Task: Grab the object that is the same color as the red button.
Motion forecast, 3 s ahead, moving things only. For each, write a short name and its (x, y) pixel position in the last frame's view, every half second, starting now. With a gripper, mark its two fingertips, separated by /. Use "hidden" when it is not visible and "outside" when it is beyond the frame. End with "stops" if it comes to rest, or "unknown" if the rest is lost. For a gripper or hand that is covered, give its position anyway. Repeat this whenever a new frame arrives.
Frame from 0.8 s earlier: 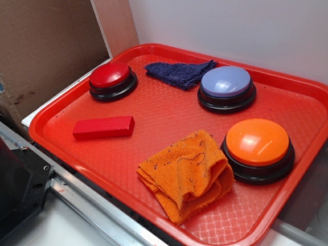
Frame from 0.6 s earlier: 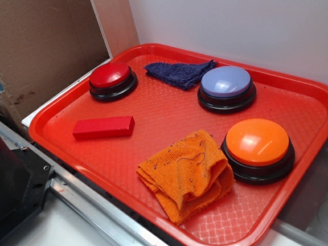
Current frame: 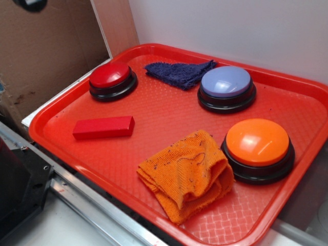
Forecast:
robot's right gripper: (25, 4)/(41, 14) (47, 74)/(54, 94) (69, 89)/(80, 107) (82, 110)/(91, 129) (84, 119)/(93, 140) (84, 124)/(93, 145) (84, 128)/(92, 146)

